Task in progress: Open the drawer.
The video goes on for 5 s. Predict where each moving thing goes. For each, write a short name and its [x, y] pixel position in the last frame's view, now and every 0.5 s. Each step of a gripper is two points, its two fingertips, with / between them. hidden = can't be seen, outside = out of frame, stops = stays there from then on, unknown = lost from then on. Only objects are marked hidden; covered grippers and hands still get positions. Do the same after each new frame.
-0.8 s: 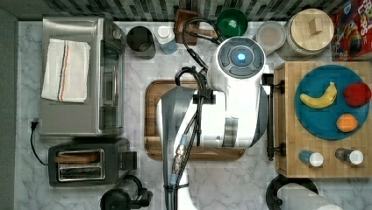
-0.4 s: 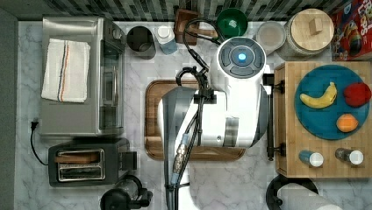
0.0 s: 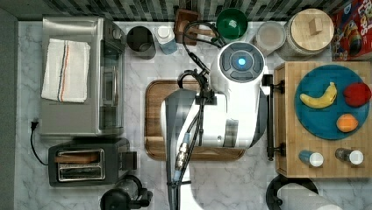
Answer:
wooden drawer with black handle: [312, 120] [312, 120] [312, 120] [312, 120] [312, 120] [312, 120] [312, 120] [312, 120] [312, 120] [309, 120] [294, 120]
gripper: [233, 105]/[211, 86] [245, 109]/[218, 100] [264, 109]/[237, 104] [283, 118]/[256, 115] [291, 117]/[265, 114] [287, 114]/[261, 112] [283, 116]/[259, 114] [281, 114]/[257, 113] [278, 112]/[253, 109] [276, 113]/[253, 106] [264, 108]/[243, 100]

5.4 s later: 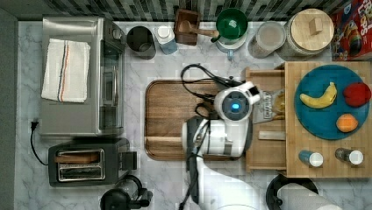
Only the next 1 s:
wooden drawer with black handle: [282, 120] [265, 120] [259, 120]
bag of potato chips: [279, 105] [262, 105] [256, 105]
white wrapped bar: [275, 136] [258, 136] [252, 136]
gripper: [237, 105]/[215, 99] [215, 105]/[192, 100] [215, 106]/[194, 99]

